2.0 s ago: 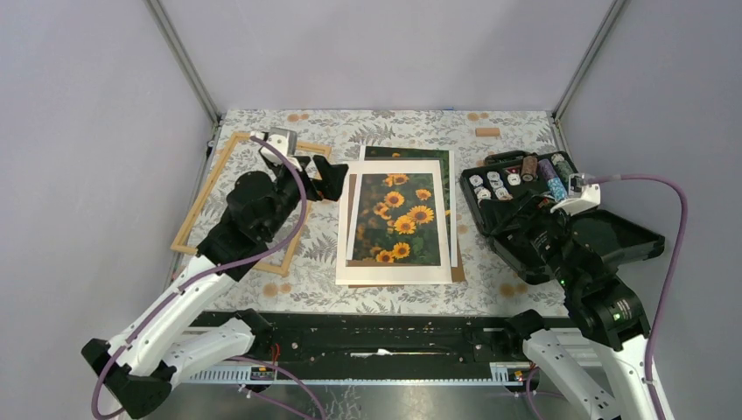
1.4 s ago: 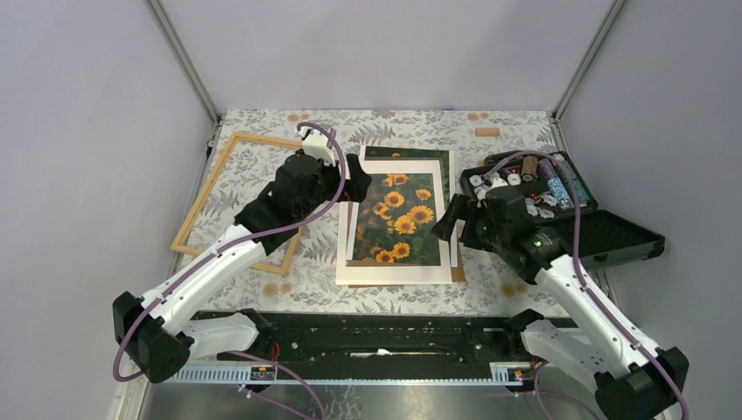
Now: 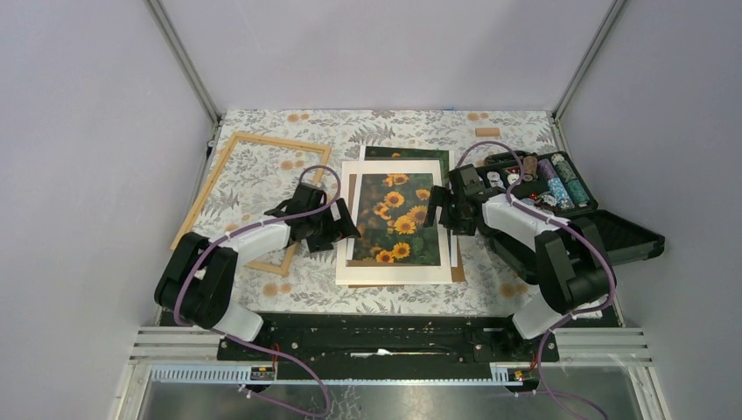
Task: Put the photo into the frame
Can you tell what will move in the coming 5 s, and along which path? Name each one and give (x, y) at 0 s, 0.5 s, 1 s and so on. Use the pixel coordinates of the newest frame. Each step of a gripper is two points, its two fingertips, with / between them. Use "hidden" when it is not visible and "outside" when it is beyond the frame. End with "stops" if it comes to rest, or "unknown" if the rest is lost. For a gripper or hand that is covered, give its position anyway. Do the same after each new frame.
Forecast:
clear plastic sheet: (400, 211) (405, 210) (405, 210) (406, 209) (407, 209) (408, 208) (408, 208) (408, 207) (409, 204) (414, 197) (420, 189)
robot's left gripper: (333, 246)/(359, 235) (347, 242)/(370, 230) (340, 243)/(366, 232) (351, 242)/(376, 231) (352, 242)/(376, 231) (353, 242)/(377, 231) (352, 243)/(377, 233) (339, 228)/(368, 221) (303, 198)/(333, 187) (287, 213)/(317, 203) (300, 220)/(328, 210)
robot's right gripper: (426, 224)/(453, 231) (431, 226)/(458, 234) (435, 224)/(463, 232) (433, 224)/(460, 232) (432, 215)/(458, 224) (428, 216)/(451, 228) (437, 224)/(445, 228) (443, 231)/(443, 231) (447, 224)/(447, 224) (446, 210)/(446, 210) (447, 202)/(447, 202)

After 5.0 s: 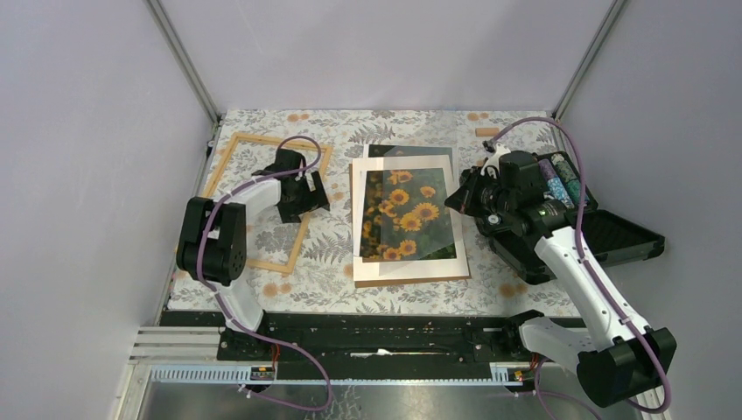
wooden picture frame: (259, 198) (272, 203) (283, 208) stops
clear plastic sheet: (421, 188) (406, 180) (386, 174) (365, 180) (344, 193) (326, 204) stops
robot's left gripper: (302, 220)/(329, 209) (335, 227)/(360, 216) (315, 193)/(345, 186) (291, 130)/(328, 125) (325, 159)/(362, 164) (313, 190)/(349, 195) (312, 202)/(348, 203) (327, 174)/(365, 176) (340, 152)/(378, 156) (330, 161)/(366, 164) (323, 161)/(360, 163)
robot's right gripper: (447, 201)/(447, 201) (444, 189)/(444, 189) (427, 164)/(427, 164) (353, 133)/(353, 133) (367, 193)/(367, 193) (364, 226)/(364, 226) (361, 231)/(376, 239) (365, 207)/(375, 213) (369, 193)/(375, 198) (363, 188)/(366, 192) (362, 190)/(362, 190)

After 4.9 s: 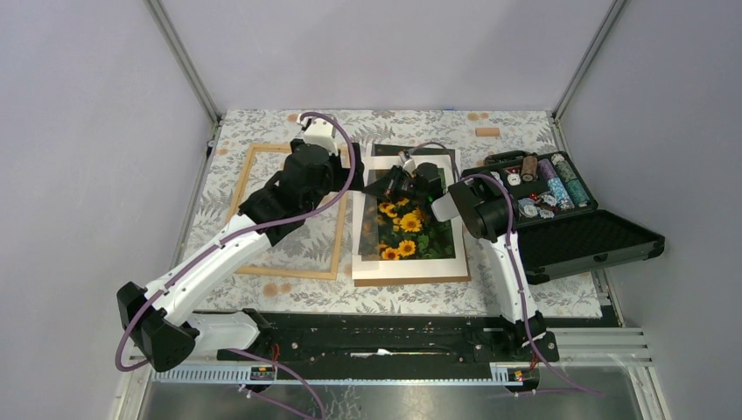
clear plastic sheet: (326, 201) (311, 203) (298, 202) (297, 202) (297, 202) (295, 203) (293, 205) stops
robot's left gripper: (324, 161)/(361, 164) (320, 159)/(357, 161) (312, 155)/(348, 154) (313, 155)/(348, 153) (313, 155)/(348, 153) (313, 156)/(348, 153) (314, 156)/(349, 154) (309, 157)/(342, 152) (233, 168)/(261, 148) (213, 200)/(233, 177) (227, 211)/(243, 187)
robot's right gripper: (362, 190)/(362, 190) (344, 196)/(344, 196) (336, 180)/(336, 180) (331, 180)/(331, 180) (331, 180)/(331, 180) (331, 182)/(331, 182) (335, 182)/(335, 182) (337, 183)/(337, 183) (332, 181)/(336, 187) stops

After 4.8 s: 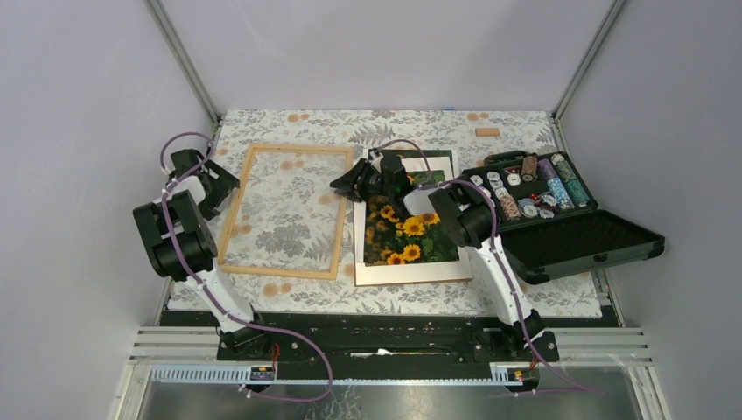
robot's left gripper: (219, 211)/(237, 187) (230, 212)/(246, 187) stops
robot's right gripper: (331, 184)/(335, 191) (324, 190)/(328, 195) (320, 188)/(320, 188) (316, 187)/(316, 187) (318, 189)/(318, 189) (316, 184)/(316, 184) stops

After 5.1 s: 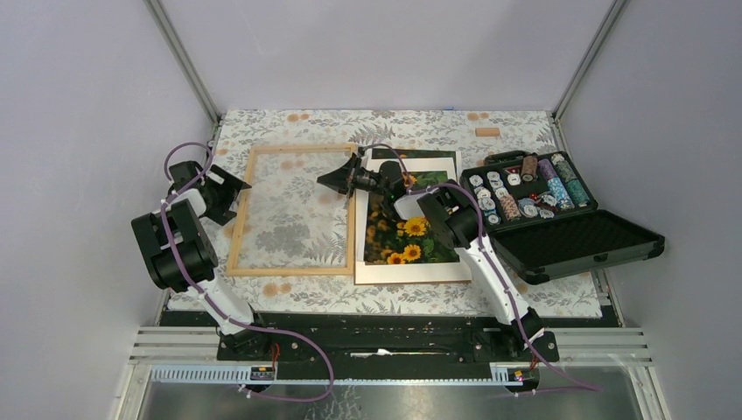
robot's left gripper: (236, 212)/(249, 186) (236, 212)/(249, 186) (235, 212)/(247, 186) (226, 205)/(237, 178) (239, 194)/(250, 169) (257, 182)/(268, 159) (266, 178)/(278, 157) (271, 179)/(278, 157) (268, 177)/(274, 155) (262, 180)/(267, 160) (252, 177)/(257, 157)
robot's right gripper: (318, 180)/(318, 180) (319, 176)/(319, 176) (318, 176)/(318, 176) (318, 175)/(318, 175) (320, 176)/(320, 176) (329, 175)/(329, 175) (333, 183)/(333, 183) (339, 185)/(339, 185) (343, 187)/(343, 187) (341, 194)/(341, 194) (335, 194)/(335, 194)

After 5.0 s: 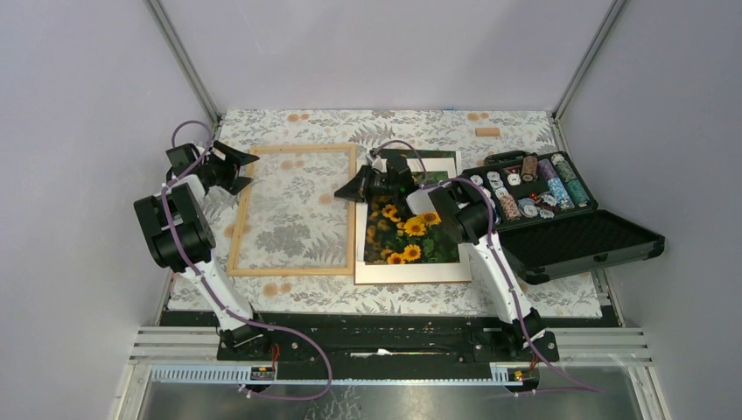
robot's left gripper: (252, 177)/(257, 157) (248, 183)/(254, 162) (247, 186)/(256, 163) (255, 177)/(267, 155) (258, 177)/(270, 156) (263, 176)/(270, 154) (270, 179)/(276, 157) (271, 184)/(276, 161) (265, 176)/(270, 154) (256, 170)/(259, 148) (254, 171)/(257, 149)
robot's right gripper: (335, 195)/(335, 195) (333, 196)/(333, 196) (331, 195)/(331, 195) (336, 195)/(336, 195) (341, 193)/(341, 193) (340, 188)/(340, 188) (340, 188)/(340, 188) (341, 188)/(341, 188) (341, 183)/(341, 183) (334, 179)/(334, 179) (330, 181)/(330, 181)

